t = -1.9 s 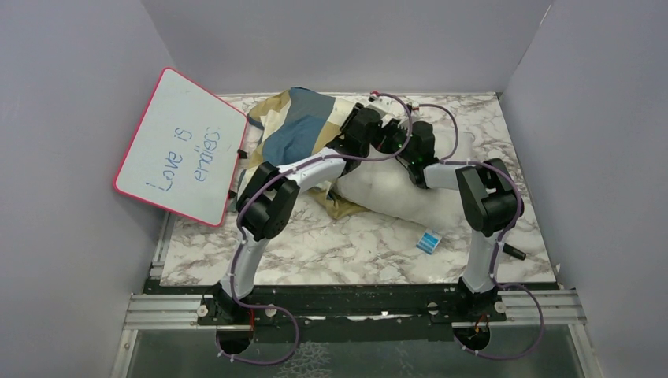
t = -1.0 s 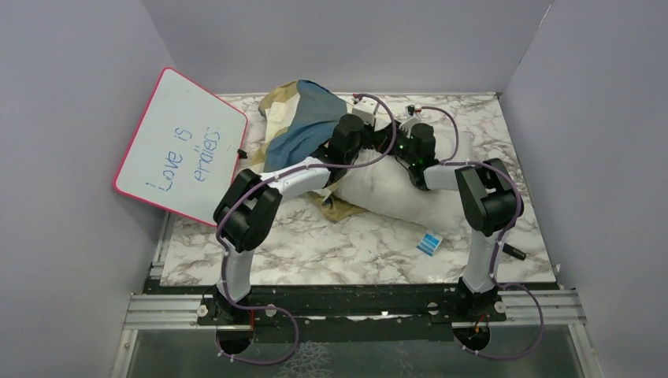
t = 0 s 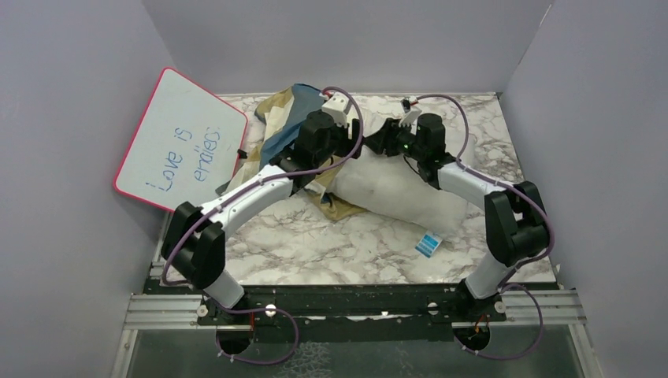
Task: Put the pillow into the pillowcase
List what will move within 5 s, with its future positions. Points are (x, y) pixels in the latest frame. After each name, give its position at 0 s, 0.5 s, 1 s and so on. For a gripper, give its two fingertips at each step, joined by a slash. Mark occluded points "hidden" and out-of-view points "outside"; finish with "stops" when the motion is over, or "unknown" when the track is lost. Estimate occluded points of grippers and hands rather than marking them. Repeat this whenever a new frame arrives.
white pillow: (382, 161) (379, 159) (377, 156) (376, 155) (376, 155) (367, 157) (359, 159) (368, 155) (369, 149) (369, 144) (365, 136)
blue, tan and cream checked pillowcase: (302, 142) (302, 142) (302, 143) (302, 143) (301, 142) (292, 147) (292, 148) (306, 152) (309, 143) (315, 136) (318, 124)
robot's left gripper: (342, 132)/(363, 138) (301, 164)/(325, 169) (299, 197)/(322, 198) (321, 205)/(332, 204) (344, 207)/(344, 207) (356, 174)/(356, 174) (381, 130)/(381, 130) (368, 118)/(382, 122) (351, 126)/(371, 134) (356, 139)/(375, 147) (375, 138)/(397, 150)
robot's right gripper: (362, 141)/(371, 140) (350, 163)/(362, 152) (342, 186)/(351, 163) (345, 169)/(345, 169) (339, 166)/(339, 165) (338, 146)/(338, 145) (339, 117)/(340, 118) (352, 110)/(363, 113) (372, 95)/(389, 98) (391, 102)/(414, 106) (431, 127)/(453, 135)

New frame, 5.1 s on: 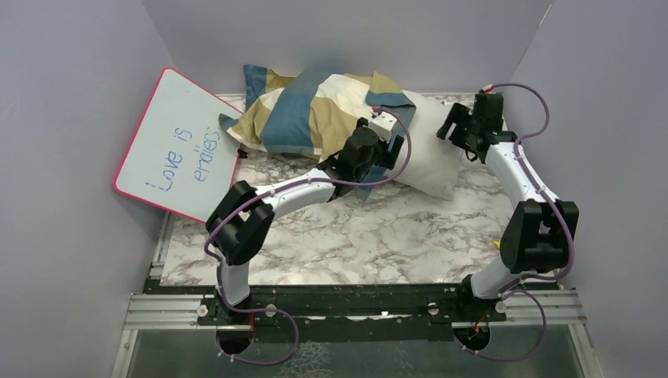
white pillow: (364, 135) (364, 135) (364, 136) (360, 137) (350, 138) stops
robot's left gripper: (375, 136)/(397, 147) (379, 125)/(400, 138) (396, 134)/(396, 134) (420, 140)/(420, 140) (434, 151)/(434, 151) (399, 143)/(419, 154) (377, 140)/(401, 156) (384, 150)/(384, 150) (390, 149)/(390, 149) (398, 161)/(400, 162) (367, 138)/(392, 154)
robot's right gripper: (438, 133)/(459, 143) (441, 142)/(459, 153) (433, 150)/(441, 156) (422, 162)/(424, 164) (398, 171)/(400, 173) (399, 172)/(400, 174) (399, 173)/(400, 174) (397, 172)/(398, 173) stops

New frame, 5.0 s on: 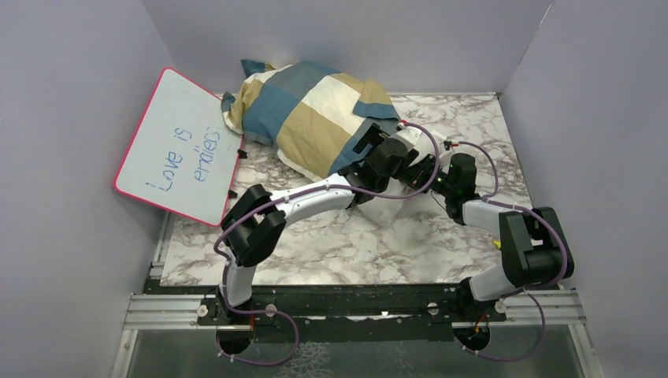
robot's left gripper: (367, 138)/(392, 154) (372, 141)/(373, 142) (380, 148)/(380, 148) (397, 158)/(397, 158) (398, 165)/(404, 169) (359, 140)/(386, 151) (318, 150)/(348, 159) (316, 170)/(343, 186) (310, 172)/(336, 191) stops
robot's right gripper: (393, 173)/(394, 174) (392, 173)/(393, 174) (389, 174)/(390, 175) (387, 178)/(388, 179) (388, 179)/(391, 181) (398, 165)/(412, 170) (394, 119)/(415, 117) (357, 115)/(374, 101) (362, 109)/(366, 105) (392, 101)/(392, 101) (419, 109)/(419, 109)

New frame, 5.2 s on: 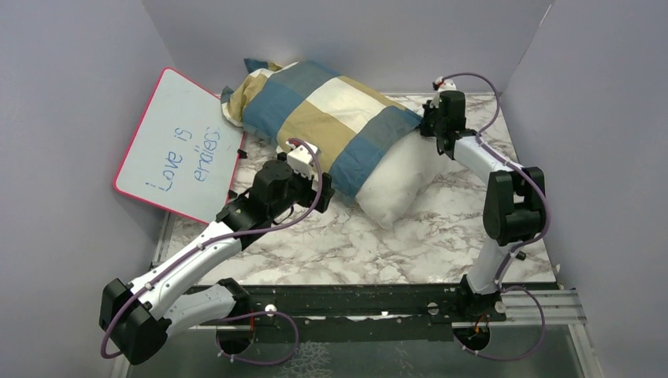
white pillow: (347, 141) (347, 142) (348, 143) (348, 143) (348, 143) (349, 143) (349, 152) (360, 159) (367, 161) (369, 161) (368, 170)
blue, tan and cream checked pillowcase: (320, 124) (322, 125) (323, 125) (323, 125) (325, 126) (326, 126) (326, 127) (335, 114) (339, 108) (340, 108) (329, 114)
robot's left gripper: (307, 175)/(334, 190) (303, 178)/(330, 192) (289, 184)/(317, 200) (282, 181)/(311, 197) (279, 181)/(309, 196) (278, 182)/(306, 194) (275, 164)/(300, 170) (287, 145)/(307, 150) (320, 157)/(347, 164) (355, 156)/(355, 156) (361, 131)/(361, 131)
robot's right gripper: (423, 123)/(423, 123) (431, 126)/(435, 127) (408, 132)/(425, 128) (379, 176)/(386, 152) (364, 195)/(360, 166) (360, 181)/(360, 180) (358, 171)/(358, 171) (380, 154)/(380, 154) (396, 153)/(396, 153) (395, 157)/(395, 157) (392, 161)/(392, 161)

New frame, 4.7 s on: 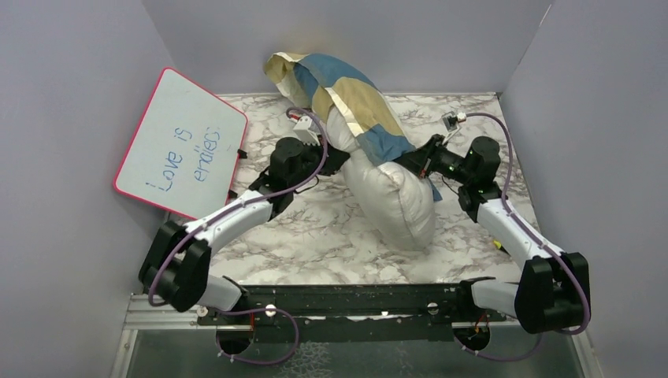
white pillow: (369, 162) (368, 174) (367, 175) (366, 175) (364, 178) (366, 193) (361, 186) (366, 191) (370, 188) stops
blue, tan and cream checked pillowcase: (340, 108) (324, 117) (320, 117) (320, 114) (306, 107) (287, 105) (284, 117) (287, 128) (295, 135) (300, 139) (301, 139)
robot's left gripper: (349, 154)/(349, 154) (370, 125)/(370, 125) (325, 146)/(352, 151) (318, 161)/(342, 161) (344, 150)/(344, 150) (341, 136)/(341, 136) (352, 145)/(354, 145) (332, 115)/(350, 120) (321, 122)/(343, 133) (321, 121)/(342, 135) (330, 125)/(330, 125)
robot's right gripper: (394, 157)/(394, 157) (391, 167)/(391, 167) (392, 163)/(392, 163) (392, 161)/(392, 161) (391, 161)/(391, 161) (394, 159)/(394, 159) (394, 161)/(402, 165) (425, 126)/(444, 136) (394, 128)/(396, 129) (356, 145)/(356, 145) (348, 152)/(348, 152)

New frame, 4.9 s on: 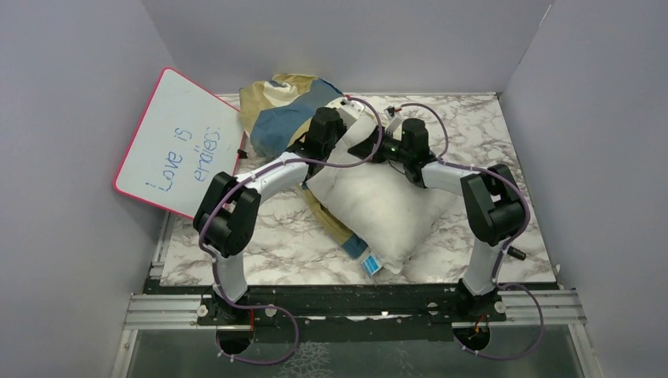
robot's left gripper: (329, 123)/(329, 123) (349, 145)/(349, 145) (340, 144)/(344, 146) (308, 140)/(326, 143) (284, 178)/(299, 173) (292, 191)/(306, 185) (308, 193)/(311, 192) (326, 199)/(326, 199) (338, 215)/(338, 215) (330, 207)/(340, 209) (305, 170)/(326, 173)
robot's right gripper: (348, 152)/(348, 152) (347, 153)/(347, 153) (350, 151)/(350, 151) (350, 151)/(360, 148) (317, 170)/(332, 151) (322, 168)/(328, 160) (325, 160)/(326, 160) (331, 152)/(331, 152) (331, 159)/(331, 159) (335, 166)/(343, 162) (345, 157)/(345, 156)

